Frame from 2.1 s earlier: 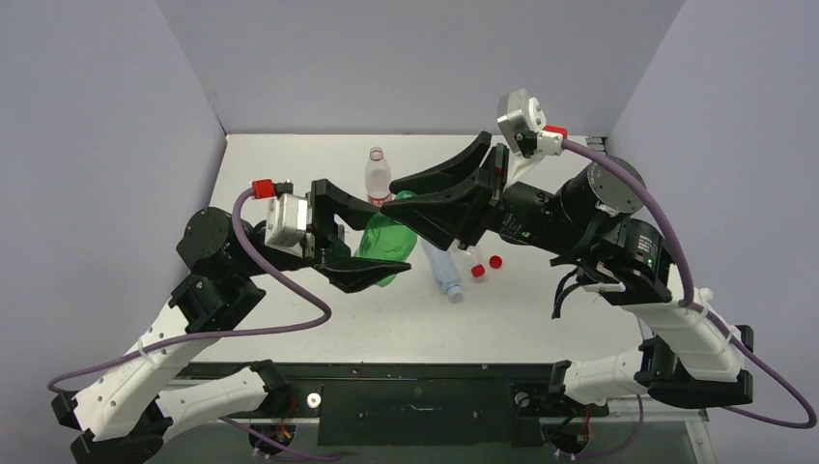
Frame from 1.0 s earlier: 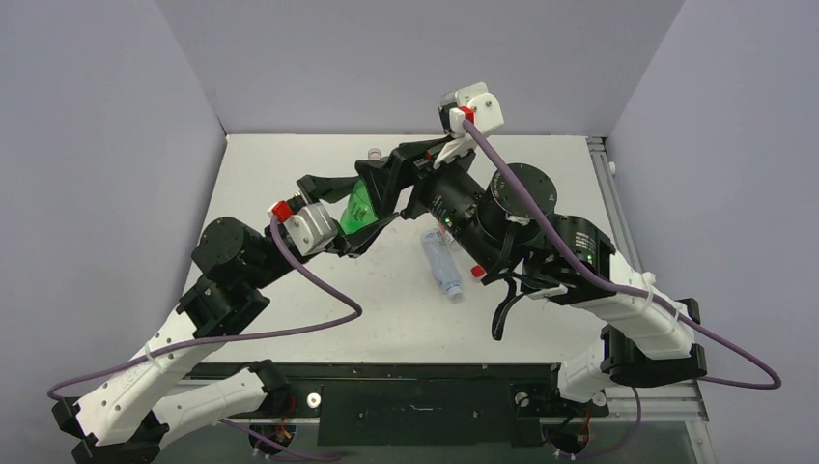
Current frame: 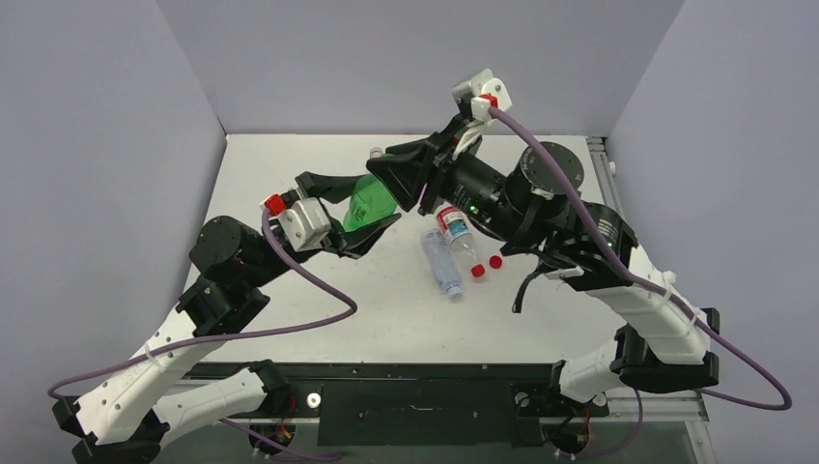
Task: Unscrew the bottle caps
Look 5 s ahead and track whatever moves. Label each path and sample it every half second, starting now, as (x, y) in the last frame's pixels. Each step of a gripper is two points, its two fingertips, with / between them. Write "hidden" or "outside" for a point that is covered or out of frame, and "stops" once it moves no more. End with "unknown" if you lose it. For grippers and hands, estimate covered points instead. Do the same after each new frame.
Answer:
green plastic bottle: (370, 205) (378, 228) (377, 221) (371, 202) (370, 206) (378, 226) (385, 227) (373, 199) (370, 193) (368, 191) (377, 204)
green bottle cap: hidden (397, 190) (397, 194) hidden hidden (395, 185) (404, 189) hidden hidden hidden (398, 165)
robot's left gripper: (382, 180)/(398, 208) (403, 229)/(404, 265) (394, 198)/(405, 229) (381, 174)/(398, 201) (379, 172)/(397, 198) (399, 209)/(407, 241) (405, 214)/(410, 246) (383, 174)/(401, 199) (372, 167)/(391, 191) (372, 166)/(392, 190) (388, 180)/(404, 206)
robot's right gripper: (370, 163)/(378, 157) (380, 225)/(381, 211) (378, 172)/(414, 145) (356, 159)/(390, 147) (374, 150)/(386, 146) (376, 199)/(380, 187) (380, 208)/(397, 168) (359, 151)/(401, 136) (370, 141)/(400, 135) (367, 150)/(382, 145) (380, 164)/(389, 158)

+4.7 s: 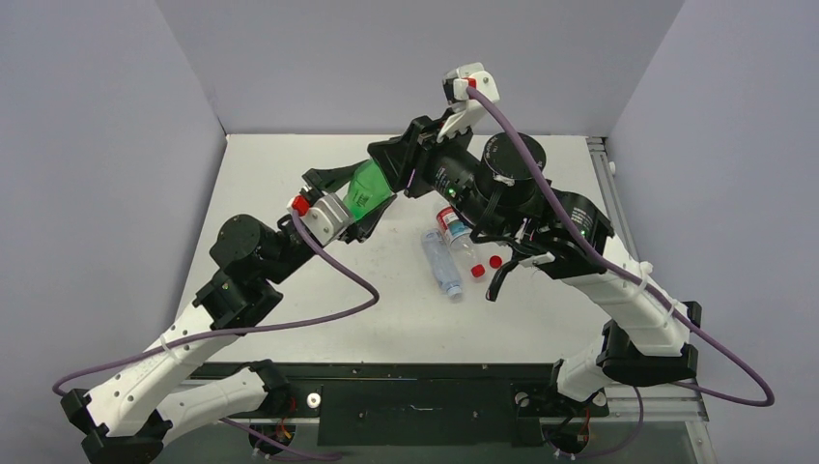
green plastic bottle: (367, 190) (382, 218) (387, 238) (379, 227) (367, 202) (361, 193) (361, 191) (372, 219) (371, 238) stops
green bottle cap: hidden (402, 179) (408, 200) (398, 185) hidden hidden hidden (398, 167) hidden hidden hidden
robot's left gripper: (374, 166)/(394, 190) (401, 204)/(409, 235) (407, 227)/(407, 257) (395, 209)/(400, 239) (379, 180)/(394, 206) (369, 172)/(386, 196) (367, 170)/(385, 194) (386, 198)/(396, 227) (393, 222)/(397, 252) (382, 229)/(390, 256) (379, 225)/(387, 252)
robot's right gripper: (372, 148)/(382, 145) (388, 191)/(393, 180) (397, 208)/(400, 197) (383, 195)/(402, 163) (348, 145)/(386, 128) (355, 145)/(383, 136) (359, 149)/(367, 146) (374, 172)/(380, 164) (466, 154)/(474, 150) (505, 257)/(513, 259) (515, 266)/(521, 270)

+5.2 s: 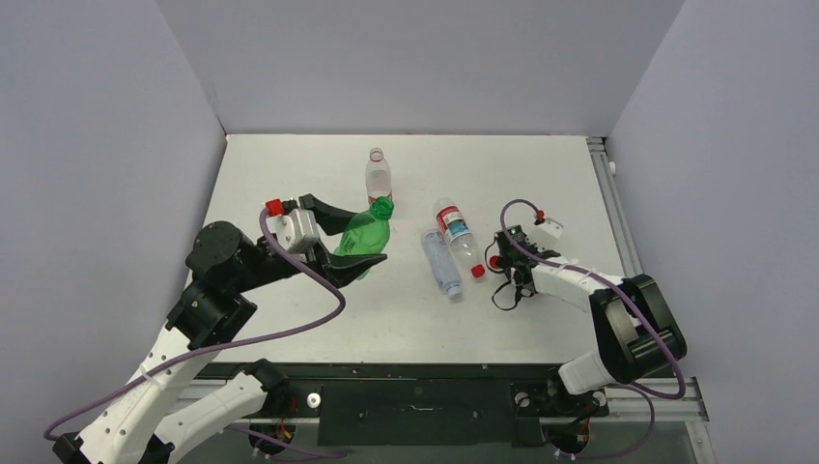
green plastic bottle: (363, 237) (370, 230) (373, 228) (375, 230) (389, 225) (379, 232) (364, 237) (360, 233) stops
robot's left gripper: (376, 222)/(385, 248) (381, 216)/(390, 242) (385, 214)/(394, 237) (384, 217)/(393, 241) (356, 211)/(379, 254) (302, 194)/(340, 222) (305, 197)/(342, 226) (311, 194)/(347, 224) (310, 195)/(345, 227) (313, 186)/(347, 222) (336, 203)/(360, 246)
robot's right gripper: (511, 262)/(527, 273) (502, 225)/(525, 240) (411, 151)/(439, 142) (359, 194)/(366, 189) (377, 187)/(386, 181) (364, 221)/(372, 216) (346, 207)/(354, 204) (346, 208)/(354, 204) (336, 216)/(363, 203) (354, 186)/(387, 176) (453, 225)/(485, 226)

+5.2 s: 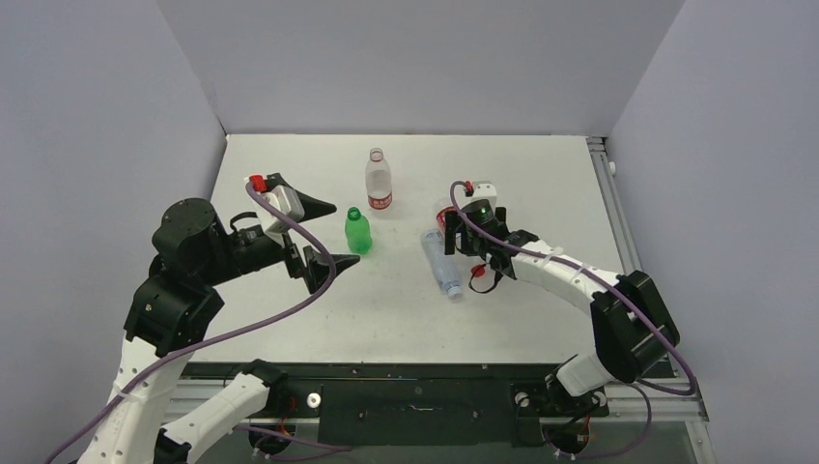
clear bottle with red and blue label: (459, 237) (461, 234) (450, 203) (424, 213) (400, 245) (385, 250) (367, 235) (352, 223) (356, 219) (365, 224) (365, 239)
red bottle cap: (477, 270) (479, 269) (470, 249) (456, 273) (442, 305) (434, 305) (417, 257) (394, 201) (389, 178) (392, 177) (386, 186)
robot's left gripper: (338, 207)/(360, 251) (337, 209)/(359, 254) (339, 206)/(359, 256) (366, 242)/(370, 279) (391, 249)/(389, 267) (398, 235)/(395, 248) (372, 223)/(377, 241) (352, 207)/(367, 229) (362, 211)/(376, 232) (380, 218)/(389, 240) (386, 241)/(388, 265)
robot's right gripper: (452, 241)/(483, 240) (457, 244)/(476, 245) (455, 213)/(472, 213) (422, 250)/(437, 249) (403, 268)/(419, 265) (389, 277)/(406, 271) (402, 217)/(438, 204) (369, 187)/(408, 168) (373, 178)/(378, 175) (374, 179)/(383, 170) (362, 200)/(376, 170)

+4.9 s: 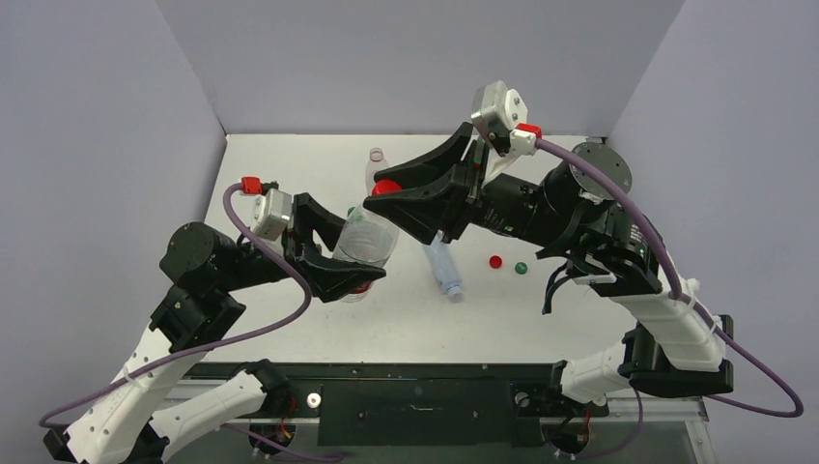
clear bottle with red and blue label: (366, 242) (357, 216) (358, 204) (364, 220) (369, 228) (368, 205) (372, 212) (372, 221) (366, 210) (360, 192) (361, 191)
red bottle cap: (386, 190) (381, 164) (383, 153) (387, 165) (390, 173) (390, 156) (394, 157) (398, 167) (394, 161) (383, 148) hidden
robot's left gripper: (385, 240)/(388, 265) (373, 213)/(383, 236) (364, 196)/(379, 216) (381, 212)/(389, 234) (386, 222)/(390, 247) (375, 196)/(387, 218) (378, 197)/(389, 219) (393, 237)/(395, 262) (368, 190)/(382, 209) (358, 186)/(375, 204) (357, 183)/(374, 201)
robot's right gripper: (365, 197)/(371, 183) (355, 155)/(395, 132) (359, 151)/(370, 145) (355, 163)/(362, 152) (357, 171)/(385, 133) (364, 145)/(395, 127) (367, 147)/(377, 138) (371, 197)/(386, 157) (357, 151)/(395, 131) (370, 125)/(397, 120) (367, 134)/(377, 131)

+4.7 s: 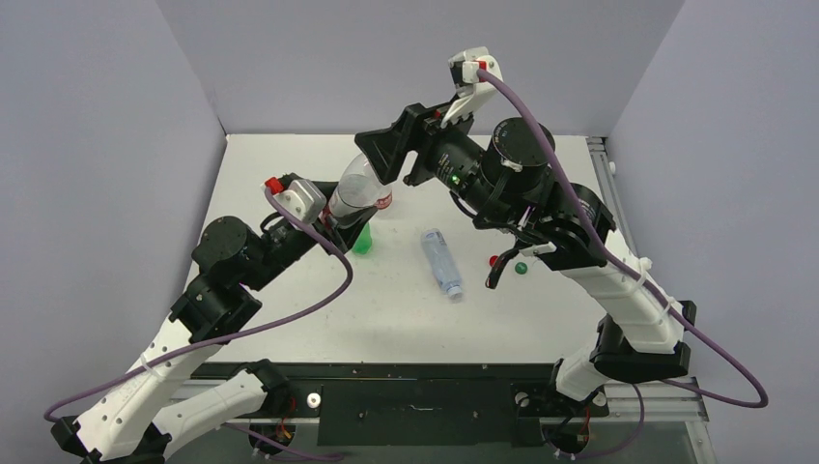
clear bottle with red and blue label: (360, 190) (362, 192) (376, 236) (382, 246) (381, 236) (368, 214) (373, 205) (420, 188) (451, 169) (444, 186) (435, 183)
red bottle cap: hidden hidden (401, 190) (412, 200) (412, 185) (410, 251) hidden hidden hidden hidden (224, 310)
robot's left gripper: (357, 185)/(374, 202) (362, 188)/(378, 206) (390, 234)/(393, 259) (396, 241)/(398, 265) (397, 245)/(397, 268) (377, 202)/(387, 223) (375, 202)/(386, 223) (367, 193)/(392, 233) (343, 193)/(376, 221) (320, 197)/(356, 225) (318, 205)/(353, 234)
robot's right gripper: (359, 136)/(385, 128) (367, 136)/(377, 132) (382, 193)/(384, 181) (396, 202)/(397, 190) (402, 206)/(408, 180) (373, 159)/(403, 136) (369, 156)/(378, 151) (400, 146)/(410, 142) (451, 122)/(461, 121) (438, 145)/(446, 144) (434, 148)/(442, 148)

